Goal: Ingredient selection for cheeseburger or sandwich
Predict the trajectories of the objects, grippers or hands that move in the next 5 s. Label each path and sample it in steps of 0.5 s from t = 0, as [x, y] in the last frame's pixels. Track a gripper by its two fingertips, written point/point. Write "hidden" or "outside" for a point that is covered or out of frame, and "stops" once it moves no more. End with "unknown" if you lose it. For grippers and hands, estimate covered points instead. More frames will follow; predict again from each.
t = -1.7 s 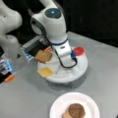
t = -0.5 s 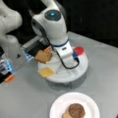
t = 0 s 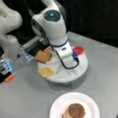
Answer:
gripper: [67, 67]/[61, 57] [66, 63]/[61, 53] [64, 63]/[61, 52] [62, 61]/[61, 51] [59, 62]/[62, 50] [57, 62]/[63, 51] [52, 62]/[60, 49] [40, 69]/[49, 55] [33, 75]/[41, 60] [31, 80]/[39, 65] [35, 81]/[43, 66]

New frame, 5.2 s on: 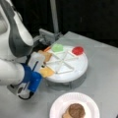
gripper: [36, 81]/[44, 67] [38, 81]/[45, 67] [40, 80]/[46, 67] [41, 79]/[47, 66] [43, 78]/[48, 65] [43, 77]/[48, 64] [43, 77]/[48, 64] [42, 77]/[47, 64] [41, 77]/[47, 63] stops

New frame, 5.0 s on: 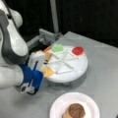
yellow cheese slice: [46, 72] [47, 71] [47, 70] [46, 64] [46, 59] [46, 58] [55, 62] [59, 76] [64, 90] [67, 103] [68, 107]
gripper: [42, 76]/[47, 63] [44, 72]/[46, 67] [45, 70]/[45, 69] [44, 67]/[45, 67] [43, 58]/[43, 58] [43, 57]/[43, 57] [52, 61]/[52, 60] [58, 74]/[59, 74] [63, 84]/[64, 83] [68, 97]/[69, 97] [69, 100]/[69, 99]

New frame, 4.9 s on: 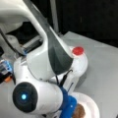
yellow cheese slice: [67, 106] [71, 110] [72, 111] [72, 113] [73, 113] [74, 114] [74, 114] [74, 113] [75, 112] stops
gripper: [69, 99]/[69, 98] [71, 105]/[72, 104] [72, 108]/[72, 108] [71, 111]/[71, 110] [71, 111]/[72, 111] [72, 112]/[72, 111] [72, 112]/[72, 111] [72, 112]/[72, 112] [71, 113]/[72, 111] outside/[75, 105] outside/[74, 103]

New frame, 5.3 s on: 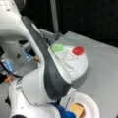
gripper: outside/[72, 102] [63, 116]/[72, 98] [60, 104]/[71, 86] [54, 85]/[66, 71] [51, 68]/[64, 57] [57, 59]/[70, 51] [61, 58]/[73, 50] [61, 59]/[73, 50] [60, 60]/[72, 51] [59, 62]/[70, 54] [58, 62]/[69, 54]

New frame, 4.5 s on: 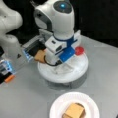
gripper: [59, 62]/[70, 54] [58, 62]/[69, 54] [57, 64]/[68, 56] [57, 65]/[68, 57] [58, 65]/[69, 57] [58, 65]/[69, 58] [59, 63]/[69, 56] stops

